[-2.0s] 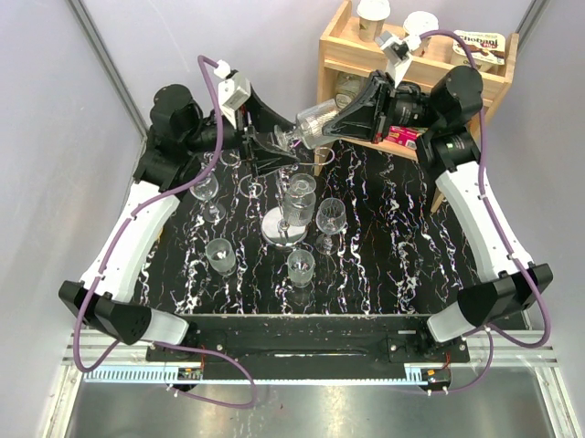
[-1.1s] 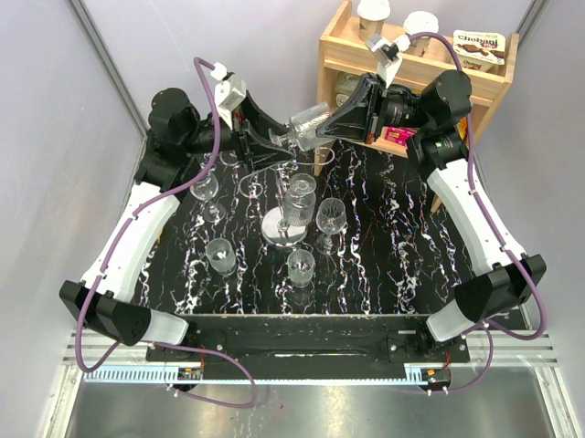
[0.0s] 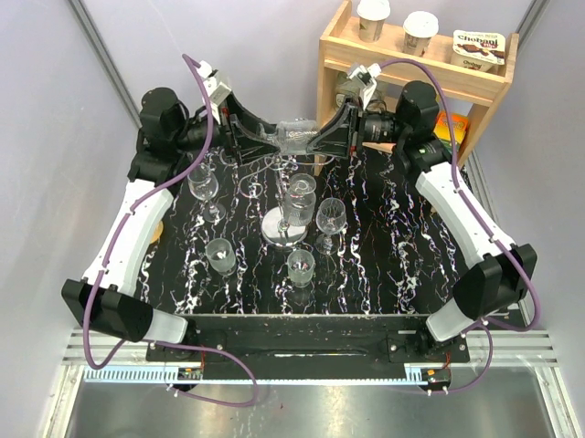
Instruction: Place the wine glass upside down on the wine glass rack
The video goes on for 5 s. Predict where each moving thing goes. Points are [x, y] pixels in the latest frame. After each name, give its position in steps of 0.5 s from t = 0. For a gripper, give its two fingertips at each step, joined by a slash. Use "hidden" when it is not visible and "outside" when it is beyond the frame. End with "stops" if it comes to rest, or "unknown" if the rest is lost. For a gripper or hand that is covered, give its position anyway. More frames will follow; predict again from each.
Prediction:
ribbed clear goblet: [291, 137] [289, 141] [289, 140] [293, 134] [296, 137] [297, 136] [297, 136] [297, 136] [301, 134] [307, 133] [314, 133]
robot's left gripper: [275, 130]/[280, 146] [276, 126]/[281, 141] [277, 120]/[282, 135] [282, 108]/[287, 123] [292, 107]/[296, 122] [298, 107]/[301, 122] [300, 108]/[303, 123] [295, 106]/[299, 130] [255, 99]/[267, 128] [256, 116]/[268, 147] [277, 141]/[281, 154]
robot's right gripper: [306, 149]/[306, 144] [299, 164]/[300, 154] [304, 169]/[310, 150] [308, 158]/[319, 127] [299, 164]/[309, 133] [291, 165]/[299, 133] [290, 160]/[296, 136] [294, 164]/[301, 140] [296, 164]/[305, 140] [306, 157]/[318, 132] [310, 160]/[323, 136]

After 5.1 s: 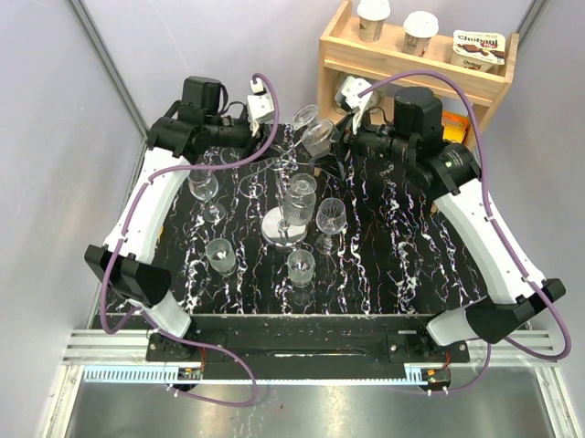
ribbed clear goblet: [315, 133] [321, 139] [321, 145] [325, 148] [325, 164] [325, 178] [319, 185] [313, 185] [308, 185] stops
ribbed clear goblet: [299, 199] [332, 188] [326, 191] [322, 183] [327, 175] [328, 172] [328, 170] [327, 167] [326, 166] stops
robot's left gripper: [279, 144]/[282, 153] [287, 153]/[287, 153] [285, 150]/[285, 150] [282, 147]/[282, 147] [287, 145]/[287, 145] stops
robot's right gripper: [311, 160]/[324, 136] [314, 164]/[328, 140] [316, 170]/[330, 146] [320, 173]/[334, 148] [324, 190]/[336, 166] [322, 205]/[334, 183] [314, 210]/[325, 189] [307, 208]/[318, 187] [301, 206]/[311, 187] [299, 205]/[309, 187] [298, 210]/[307, 192]

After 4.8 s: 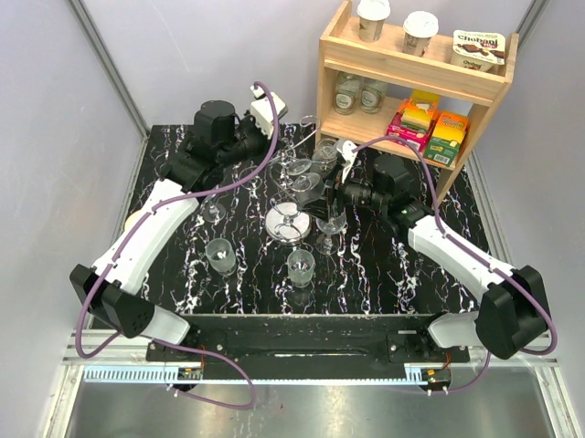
ribbed clear goblet: [306, 184] [305, 187] [302, 193] [304, 195] [309, 193] [308, 193] [303, 193] [304, 191] [309, 183] [318, 174] [323, 165]
ribbed clear goblet: [324, 163] [324, 164] [326, 165] [327, 165] [328, 165] [328, 165] [328, 165] [327, 162] [325, 152] [323, 141] [318, 133]
chrome wine glass rack: [285, 181] [285, 181] [285, 181] [285, 181] [285, 181] [285, 181] [285, 181] [286, 179] [287, 175] [287, 170] [287, 168]
robot's left gripper: [285, 143]/[285, 143] [286, 143]/[286, 143] [286, 142]/[286, 142] [287, 143]/[287, 143] [287, 142]/[287, 142] [287, 142]/[287, 142] [287, 142]/[287, 142] [287, 142]/[287, 142] [282, 137]/[282, 137] [285, 133]/[285, 133] [283, 131]/[283, 131]
robot's right gripper: [298, 207]/[307, 189] [297, 211]/[305, 194] [293, 216]/[298, 200] [298, 222]/[302, 204] [302, 219]/[309, 198] [301, 213]/[309, 193] [298, 218]/[308, 196] [299, 224]/[310, 198] [311, 226]/[324, 198] [316, 224]/[331, 196] [325, 222]/[343, 196]

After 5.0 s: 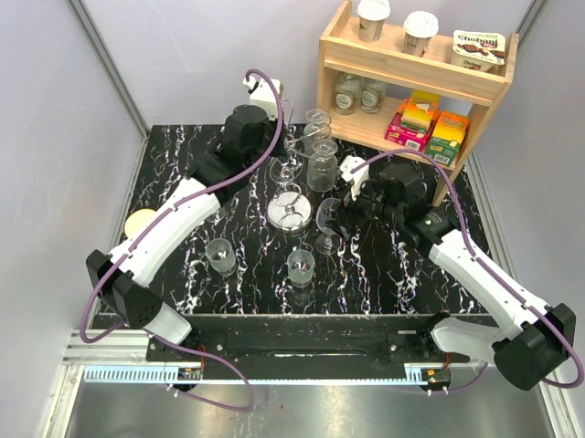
ribbed clear goblet: [301, 268] [301, 268] [301, 268] [301, 268] [301, 268] [302, 268] [303, 267] [291, 246] [294, 196] [293, 147] [287, 141]
robot's left gripper: [283, 131]/[283, 131] [279, 135]/[292, 136] [262, 128]/[297, 135] [254, 116]/[289, 133] [210, 97]/[249, 113] [203, 105]/[241, 121] [203, 108]/[240, 124] [212, 101]/[247, 119] [222, 104]/[251, 128] [247, 121]/[257, 147] [262, 128]/[263, 159]
robot's right gripper: [324, 222]/[342, 195] [330, 226]/[348, 199] [333, 237]/[346, 208] [320, 256]/[323, 227] [307, 282]/[304, 261] [301, 283]/[299, 273] [302, 278]/[302, 276] [289, 255]/[289, 253] [293, 211]/[293, 208] [298, 151]/[299, 149] [284, 155]/[285, 153]

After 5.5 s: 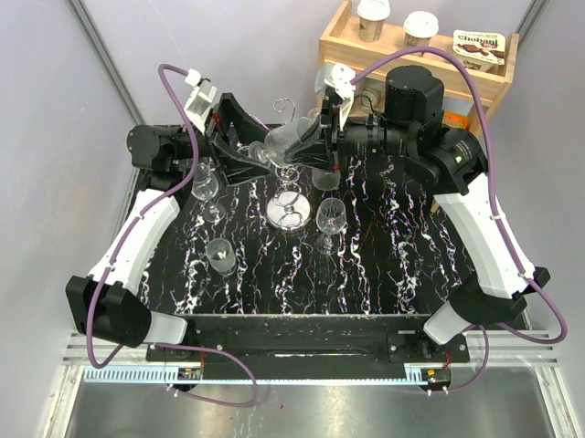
ribbed clear goblet: [281, 144] [283, 136] [283, 119] [283, 119] [289, 127] [290, 132] [289, 128] [291, 135] stops
robot's left gripper: [278, 138]/[273, 167] [280, 135]/[277, 162] [277, 127]/[278, 142] [275, 126]/[276, 139] [273, 126]/[276, 138] [272, 129]/[277, 142] [271, 121]/[278, 136] [272, 131]/[280, 145] [277, 135]/[284, 149] stops
robot's right gripper: [285, 155]/[286, 153] [290, 144]/[290, 141] [285, 128]/[285, 126] [287, 129]/[287, 127] [295, 145]/[297, 138] [302, 154]/[313, 133] [305, 154]/[320, 118] [304, 154]/[315, 114] [303, 159]/[312, 119] [303, 161]/[310, 123] [303, 158]/[309, 126]

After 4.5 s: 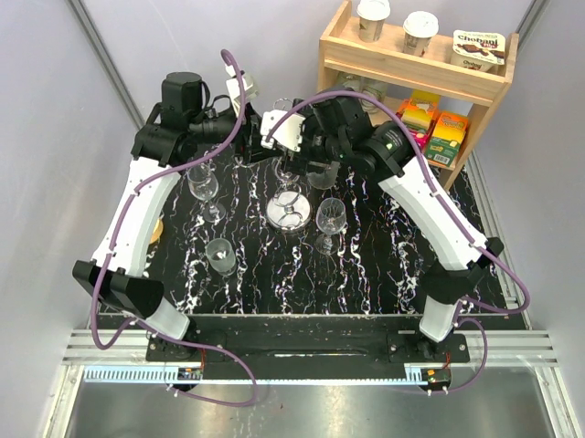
robot's left gripper: [277, 135]/[284, 150] [277, 134]/[283, 149] [270, 117]/[282, 145] [253, 104]/[268, 131] [254, 114]/[264, 143] [263, 115]/[265, 148] [276, 114]/[267, 132] [248, 85]/[240, 112] [222, 61]/[231, 93] [248, 116]/[255, 145] [255, 121]/[259, 157]
robot's right gripper: [303, 160]/[310, 123] [303, 158]/[309, 127] [304, 162]/[311, 132] [307, 166]/[315, 137] [305, 161]/[315, 131] [302, 161]/[312, 130] [298, 153]/[308, 121] [293, 155]/[302, 124] [291, 158]/[301, 128] [288, 160]/[297, 129] [286, 165]/[294, 134]

